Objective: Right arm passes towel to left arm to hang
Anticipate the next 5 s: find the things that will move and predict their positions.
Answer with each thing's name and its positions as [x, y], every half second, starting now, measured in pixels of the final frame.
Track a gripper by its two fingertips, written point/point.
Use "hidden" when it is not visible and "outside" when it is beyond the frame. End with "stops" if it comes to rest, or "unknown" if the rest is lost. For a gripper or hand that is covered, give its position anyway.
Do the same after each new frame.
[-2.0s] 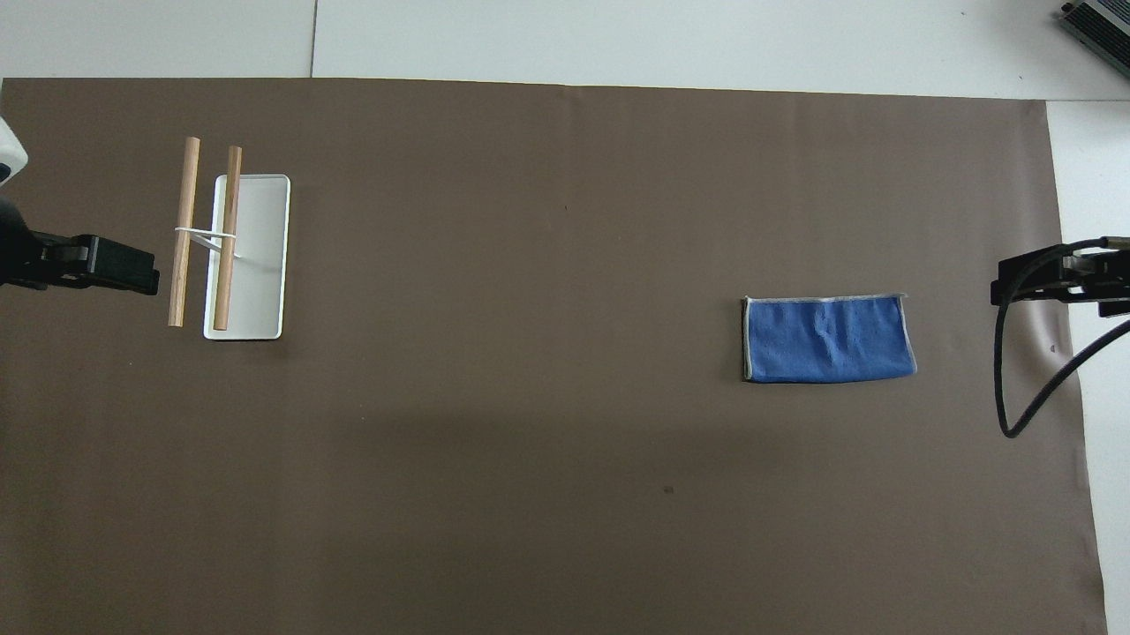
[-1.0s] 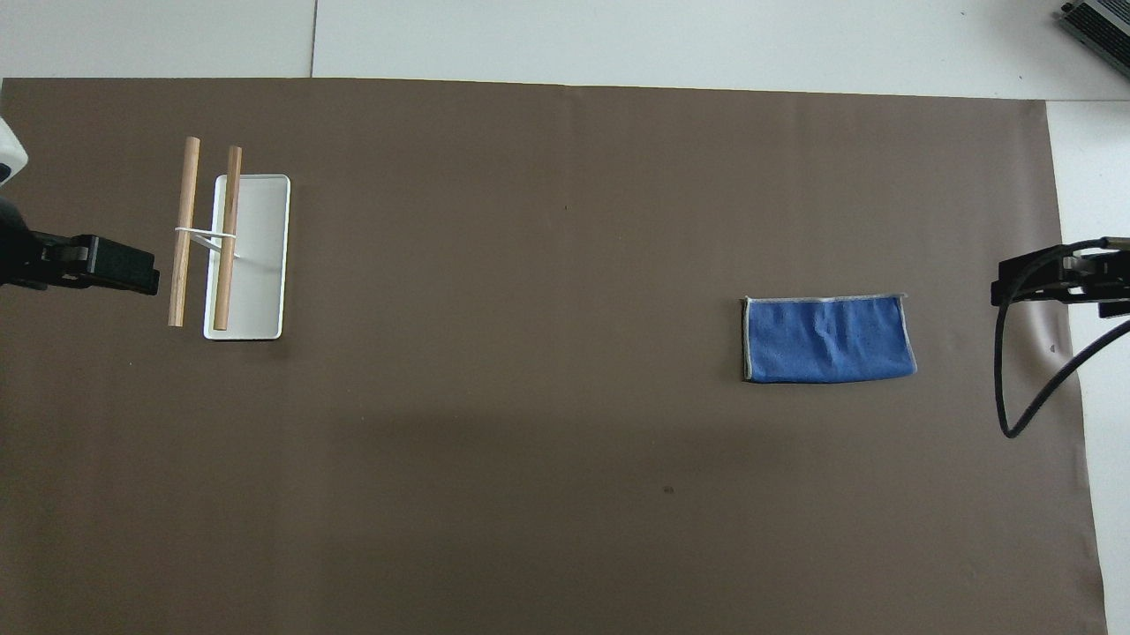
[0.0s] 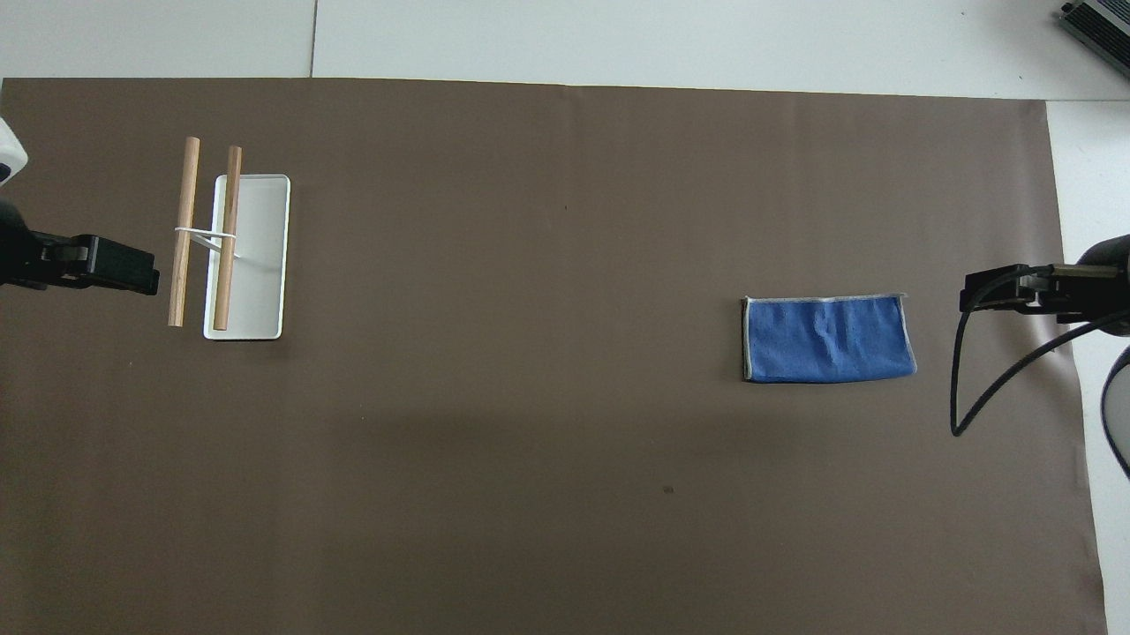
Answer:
blue towel: [828, 339] [828, 339] [828, 339] [828, 339] [828, 338] [826, 333] [822, 324] [801, 294] [744, 259] [602, 245] [523, 240]
robot's left gripper: [147, 281]/[42, 277] [147, 281]/[42, 277] [147, 281]/[42, 277] [147, 281]/[42, 277] [147, 281]/[42, 277] [147, 281]/[42, 277] [147, 281]/[42, 277] [147, 281]/[42, 277] [157, 284]/[53, 279] [282, 293]/[196, 305] [417, 277]/[356, 328]
robot's right gripper: [1055, 311]/[964, 301] [948, 292]/[874, 290] [873, 306]/[811, 309] [860, 319]/[801, 321] [859, 326]/[801, 331] [842, 325]/[812, 328] [833, 316]/[826, 317] [804, 271]/[796, 271] [710, 238]/[704, 235] [596, 237]/[593, 231] [528, 227]/[526, 219]

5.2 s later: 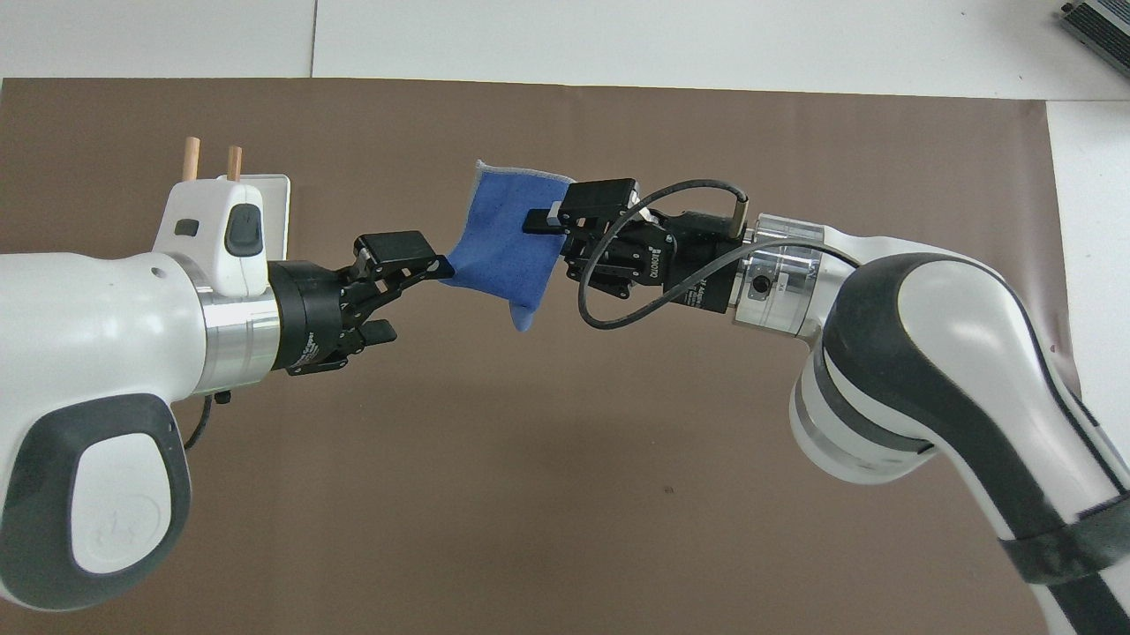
blue towel: [510, 240] [509, 243] [512, 247] [516, 247] [506, 254] [447, 251] [330, 237] [228, 227] [199, 222] [190, 218] [207, 219]
robot's left gripper: [444, 263]/[393, 324] [489, 217]/[468, 299] [482, 213]/[472, 281] [479, 241]/[479, 243] [455, 229]/[455, 231] [370, 210]/[370, 212] [262, 189]/[262, 191] [151, 184]/[152, 186] [76, 186]/[77, 188] [54, 183]/[91, 212] [36, 174]/[98, 236]
robot's right gripper: [527, 230]/[525, 223] [530, 237]/[528, 229] [532, 239]/[530, 232] [523, 241]/[521, 234] [546, 240]/[538, 218] [666, 236]/[618, 204] [809, 254]/[739, 243] [919, 278]/[836, 264] [992, 289]/[899, 272] [1109, 309]/[1011, 291] [1095, 314]/[999, 297]

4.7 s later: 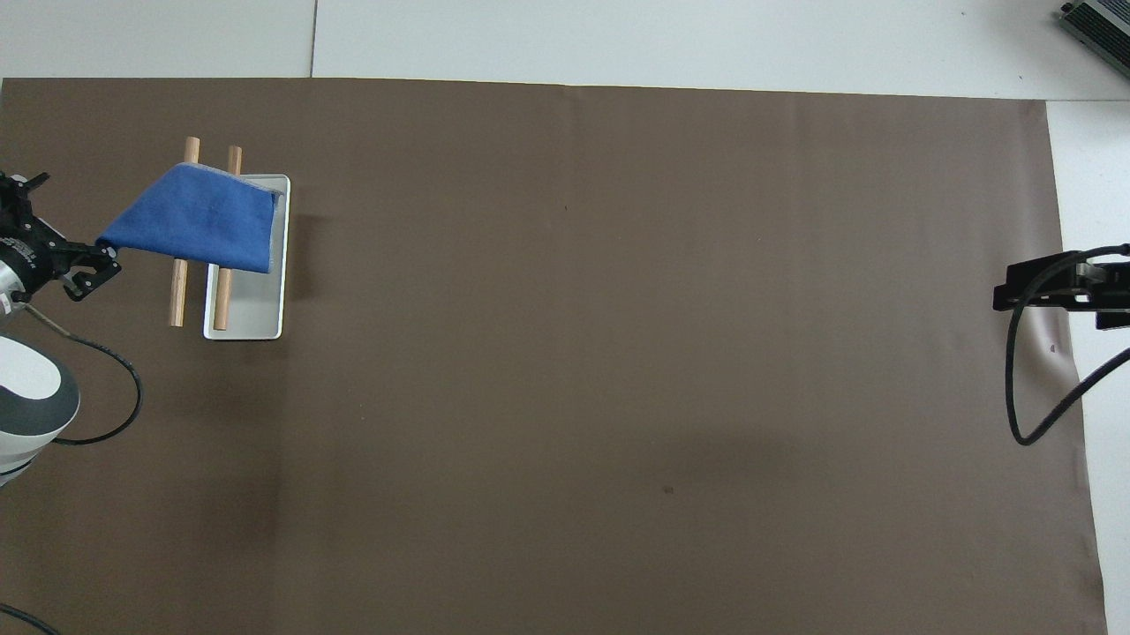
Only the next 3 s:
blue towel: [200, 219] [214, 219] stops
robot's left gripper: [39, 178]/[102, 228] [15, 177]/[71, 242] [48, 183]/[68, 251] [183, 173]/[132, 205] [312, 195]/[244, 191] [201, 253]/[112, 230] [59, 292]/outside

